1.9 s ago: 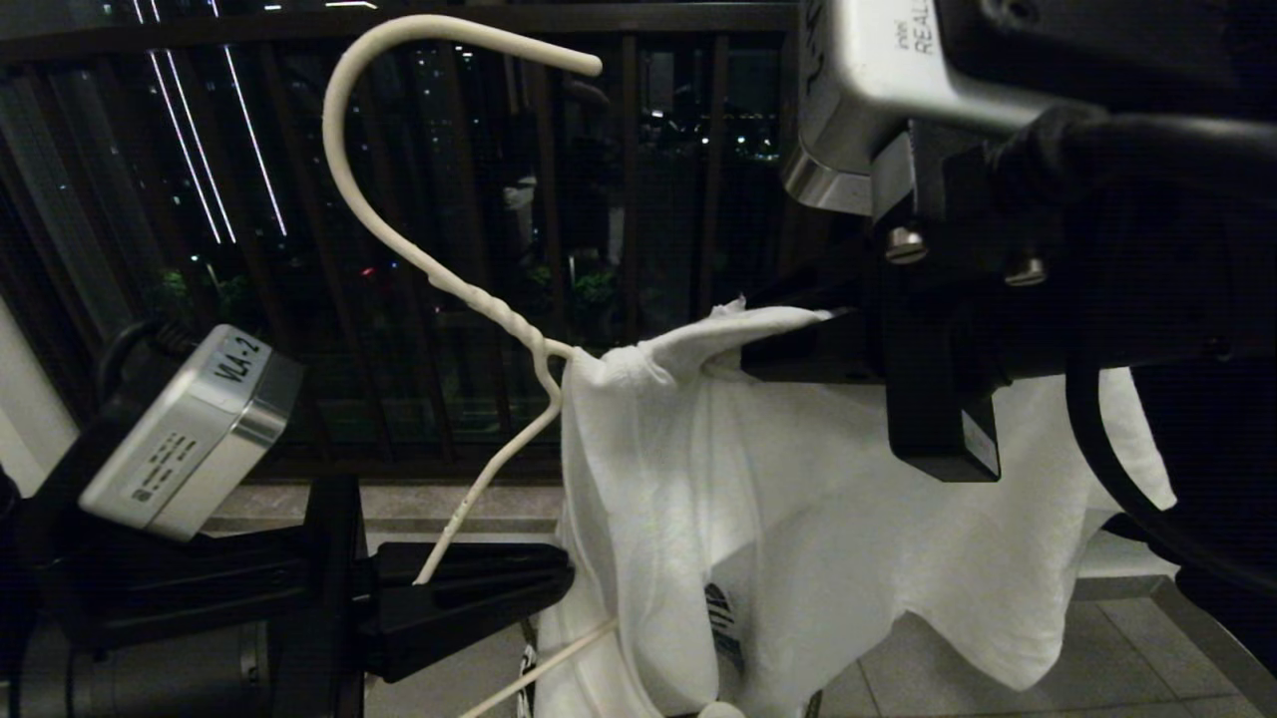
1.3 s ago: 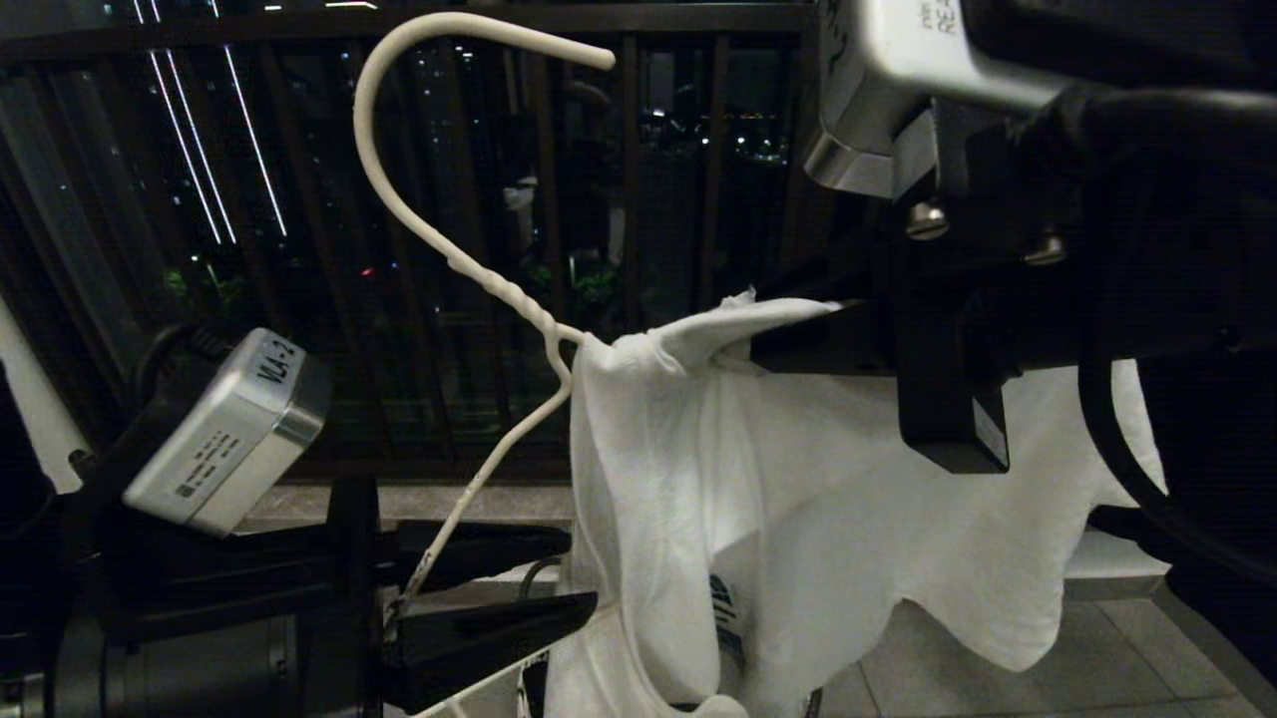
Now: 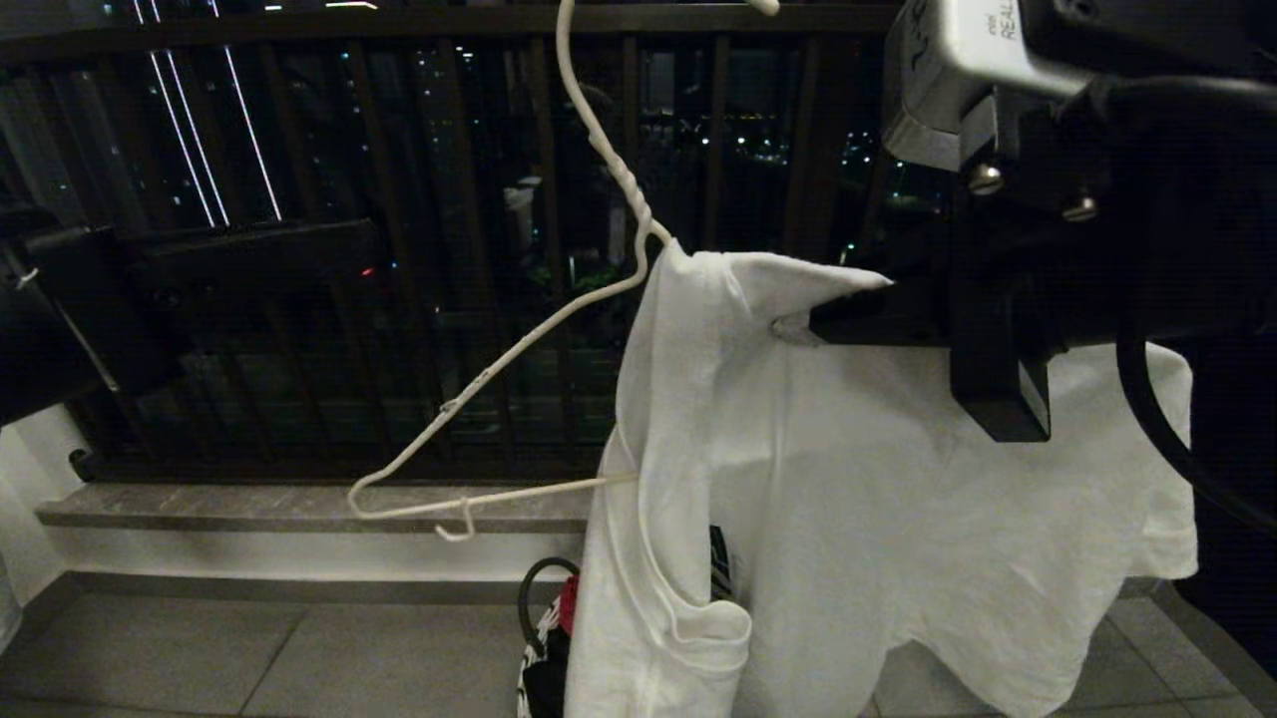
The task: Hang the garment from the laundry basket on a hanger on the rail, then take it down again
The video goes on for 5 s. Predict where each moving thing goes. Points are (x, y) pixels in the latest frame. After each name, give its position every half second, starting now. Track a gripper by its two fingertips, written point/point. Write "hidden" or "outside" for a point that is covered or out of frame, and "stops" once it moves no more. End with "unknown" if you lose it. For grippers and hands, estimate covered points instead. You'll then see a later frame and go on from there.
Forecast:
white wire hanger: (668, 319) (652, 219) (638, 154) (625, 144) (613, 141) (611, 138) (626, 144) (661, 157) (708, 172) (734, 185) (734, 175)
white T-shirt with blue logo: (848, 499) (779, 436) (731, 395) (716, 389) (713, 389) (712, 389) (716, 392) (723, 396) (734, 399) (748, 408) (746, 403)
robot's left gripper: (308, 222)/(365, 221) (315, 221)/(318, 219) (470, 387)/(474, 387) (533, 409)/(597, 391) (525, 416)/(618, 391) (506, 420)/(611, 396) (524, 411)/(572, 400) (468, 368)/(474, 367) (427, 358)/(432, 356) (413, 355)/(418, 354) (406, 361)/(411, 360)
robot's right gripper: (789, 325)/(791, 314) (756, 232)/(760, 224) (719, 193)/(724, 187) (703, 183)/(708, 177) (690, 184)/(695, 178) (692, 180)/(697, 173) (700, 185)/(705, 178) (749, 185)/(755, 179) (814, 197)/(819, 190) (846, 199)/(851, 193) (844, 188)/(850, 182)

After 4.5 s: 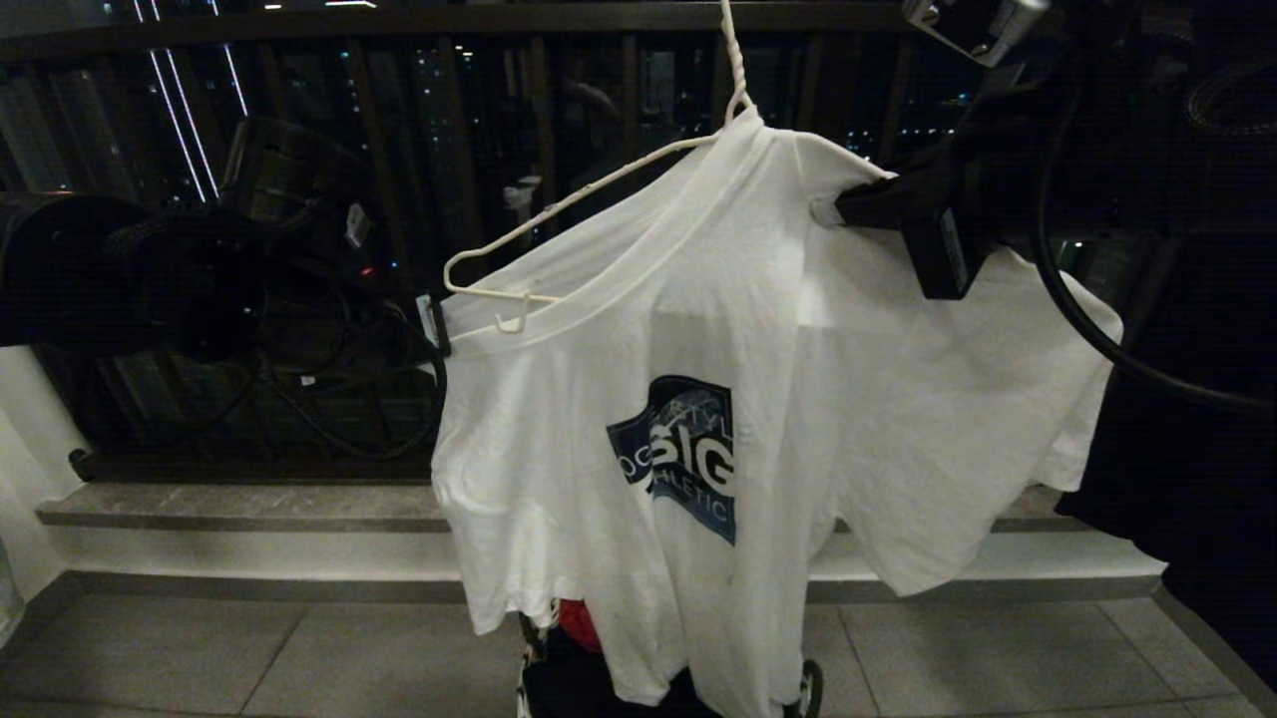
white wire hanger: (734, 185) (734, 176) (727, 169) (718, 163) (713, 160) (714, 163) (707, 212) (682, 266) (654, 319) (650, 306) (694, 287)
white T-shirt with blue logo: (748, 409) (746, 403) (746, 398) (746, 393) (746, 391) (735, 398) (720, 430) (704, 463) (688, 495) (679, 483) (717, 476)
robot's left gripper: (413, 354)/(418, 353) (407, 360)/(411, 359) (406, 370)/(411, 369) (413, 376)/(418, 375) (420, 377)/(425, 376) (393, 359)/(398, 358) (366, 350)/(371, 349) (377, 353)/(382, 351) (433, 337)/(438, 336) (453, 285)/(458, 284) (485, 242)/(490, 241)
robot's right gripper: (845, 200)/(850, 194) (845, 192)/(850, 186) (845, 173)/(851, 166) (825, 162)/(830, 155) (806, 160)/(812, 154) (826, 162)/(832, 155) (822, 207)/(828, 200) (798, 302)/(802, 296) (741, 327)/(745, 322) (733, 306)/(738, 302) (788, 302)/(794, 299)

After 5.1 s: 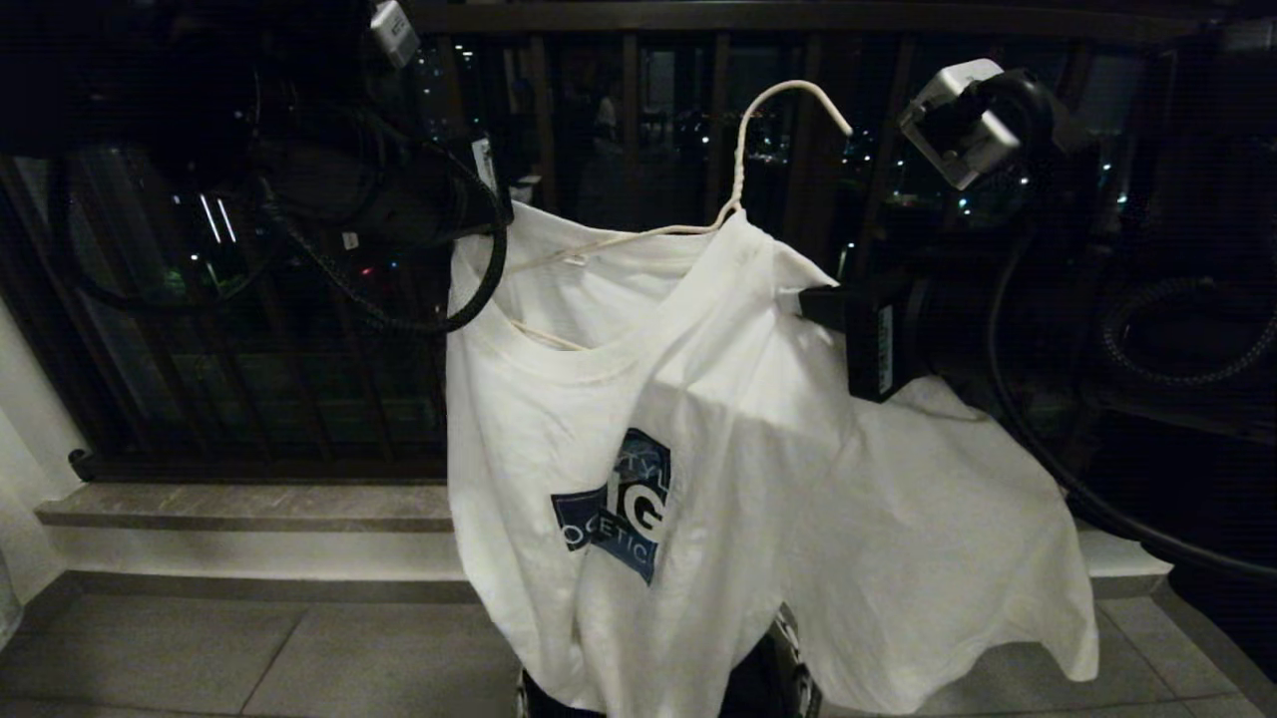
white wire hanger: (706, 281) (688, 270) (654, 279) (650, 274) (646, 269) (641, 251) (634, 261) (626, 273) (617, 304) (615, 326) (615, 330)
white T-shirt with blue logo: (728, 475) (717, 475) (698, 483) (698, 481) (698, 479) (698, 469) (692, 476) (686, 483) (682, 497) (684, 510) (686, 512)
robot's left gripper: (487, 223)/(492, 221) (570, 218)/(576, 216) (626, 201)/(632, 199) (616, 193)/(622, 191) (593, 220)/(624, 213) (548, 231)/(642, 214) (509, 318)/(629, 314) (411, 291)/(491, 292) (368, 280)/(372, 281) (358, 297)/(360, 298) (396, 272)/(416, 300)
robot's right gripper: (794, 304)/(800, 301) (756, 298)/(762, 295) (706, 284)/(711, 282) (698, 277)/(703, 276) (698, 278)/(703, 277) (693, 267)/(698, 266) (693, 268)/(698, 267) (682, 267)/(686, 266) (670, 305)/(674, 304) (680, 323)/(683, 322) (680, 326)/(683, 324)

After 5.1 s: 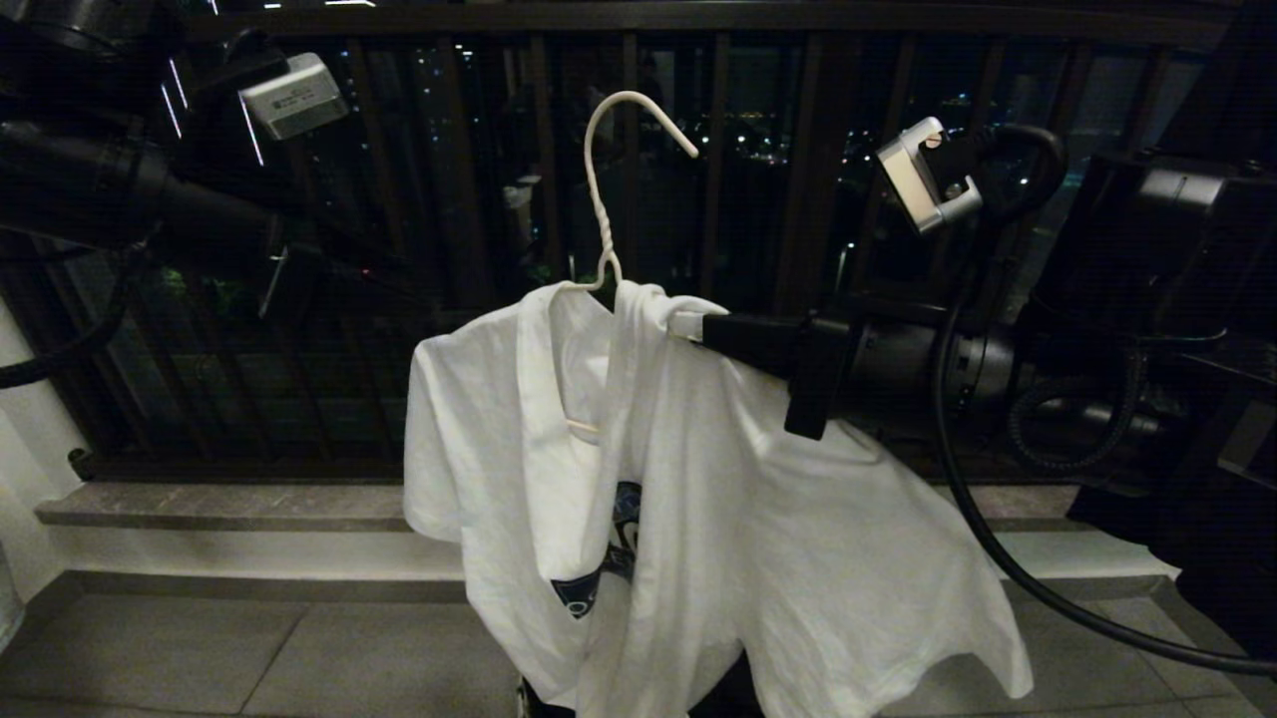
white wire hanger: (615, 331) (607, 345) (599, 355) (592, 367) (591, 369) (594, 363) stops
robot's left gripper: (413, 268)/(434, 307) (449, 266)/(464, 325) (454, 287)/(466, 355) (473, 322)/(482, 393) (494, 327)/(503, 398) (492, 321)/(503, 389) (438, 307)/(454, 367) (414, 342)/(427, 398) (425, 366)/(436, 418) (459, 362)/(463, 415) (502, 347)/(504, 407)
robot's right gripper: (679, 326)/(682, 325) (677, 331)/(680, 330) (670, 352)/(673, 351) (665, 363)/(667, 362) (665, 365)/(668, 363) (668, 362)/(671, 361) stops

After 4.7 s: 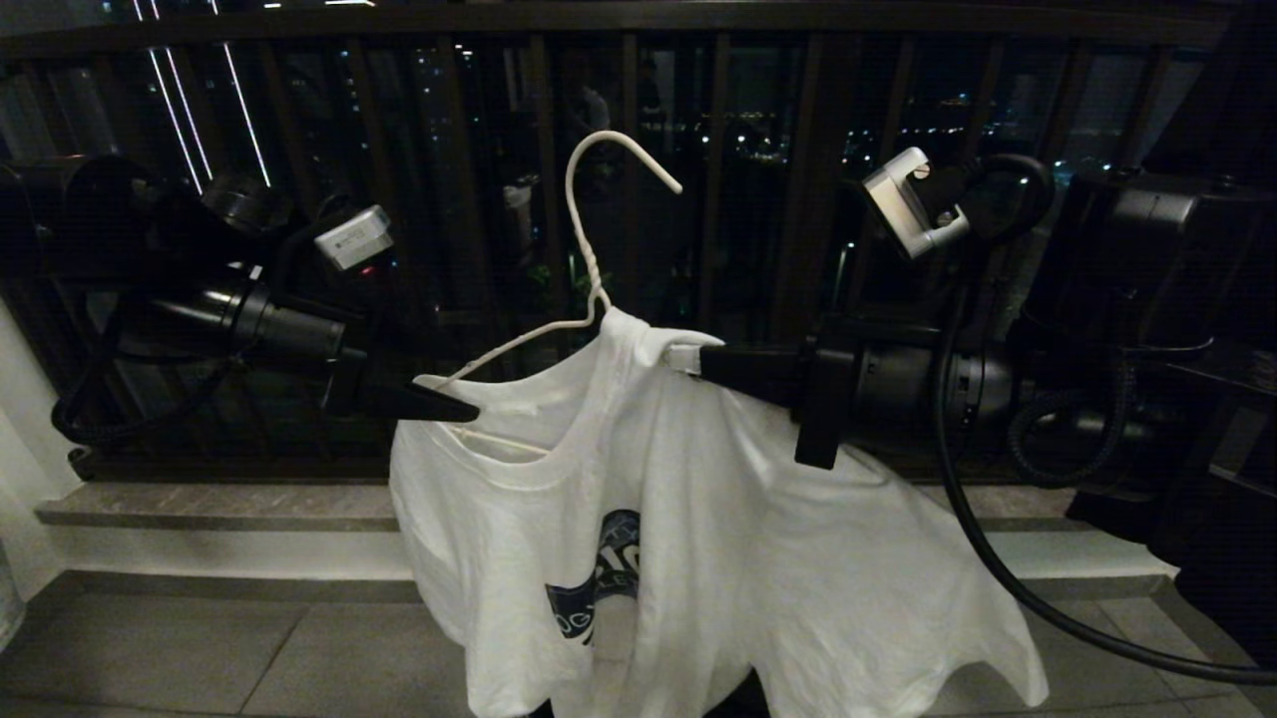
white wire hanger: (601, 359) (602, 356) (603, 353) (603, 355) (604, 355) (614, 357) (617, 351) (612, 342) (593, 325) (582, 312) (587, 304)
white T-shirt with blue logo: (688, 529) (689, 529) (690, 529) (689, 529) (690, 528) (684, 523) (658, 515) (617, 505) (551, 496) (538, 488) (536, 485)
robot's left gripper: (473, 354)/(476, 408) (513, 346)/(515, 410) (532, 340)/(534, 407) (545, 346)/(547, 412) (544, 363)/(546, 392) (543, 371)/(544, 378) (541, 366)/(542, 372) (525, 349)/(525, 354) (503, 336)/(503, 341) (496, 323)/(496, 327) (510, 318)/(511, 321)
robot's right gripper: (674, 359)/(677, 357) (677, 355)/(680, 354) (679, 358)/(681, 357) (679, 360)/(682, 359) (680, 359)/(682, 357) (680, 358)/(682, 356) (674, 362)/(690, 351) (684, 346)/(723, 325) (730, 287)/(775, 277) (752, 280)/(776, 276) (817, 339)/(819, 339)

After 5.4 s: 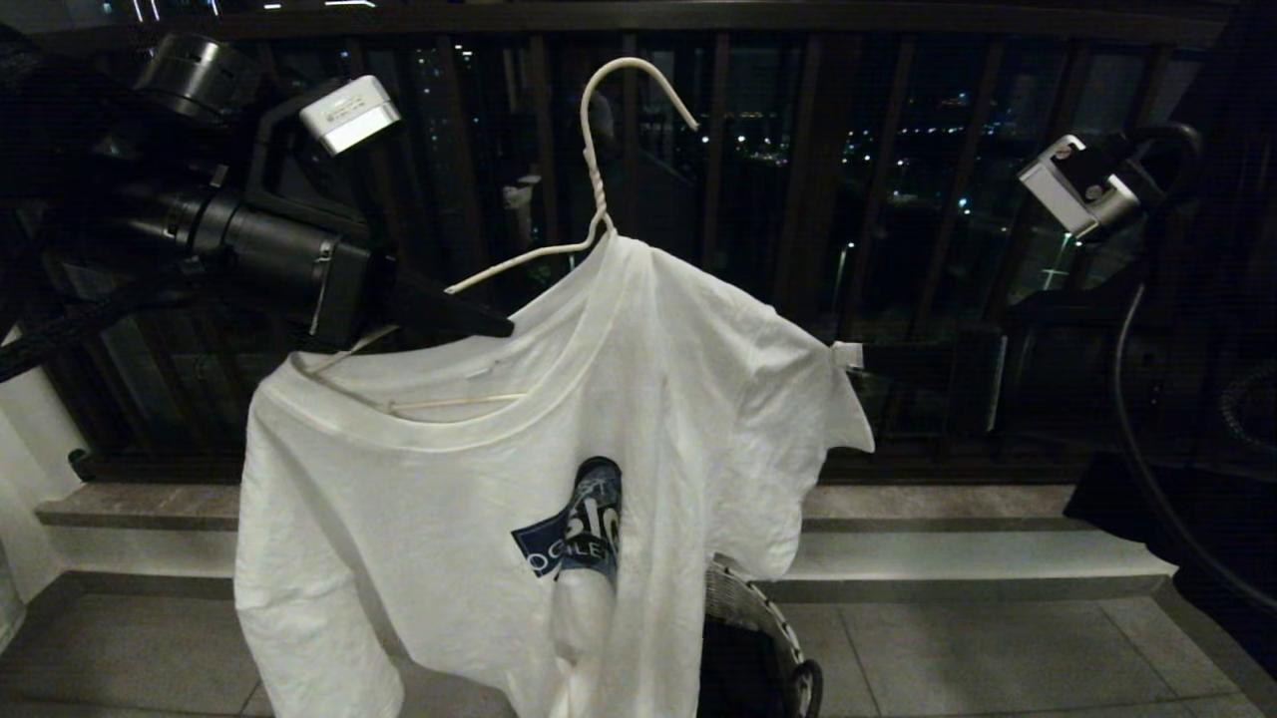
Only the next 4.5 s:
white wire hanger: (591, 297) (583, 309) (575, 322) (601, 345) (619, 365) (630, 385) (630, 389) (637, 401) (645, 415) (648, 421)
white T-shirt with blue logo: (535, 483) (525, 491) (515, 500) (532, 514) (559, 526) (577, 543) (584, 547) (602, 557) (614, 565) (623, 568)
robot's left gripper: (505, 317)/(506, 319) (492, 348)/(492, 350) (490, 351)/(490, 353) (509, 372)/(509, 375) (523, 396)/(522, 399) (529, 423)/(528, 427) (526, 434)/(524, 439) (524, 445)/(522, 450) (526, 465)/(523, 472) (530, 471)/(527, 478)
robot's right gripper: (841, 361)/(843, 361) (852, 376)/(853, 376) (856, 373)/(858, 372) (869, 378)/(870, 377) (924, 335)/(925, 335) (948, 319)/(949, 318) (955, 315)/(957, 315) (959, 313)/(960, 313) (962, 310)/(963, 309) (948, 326)/(949, 325)

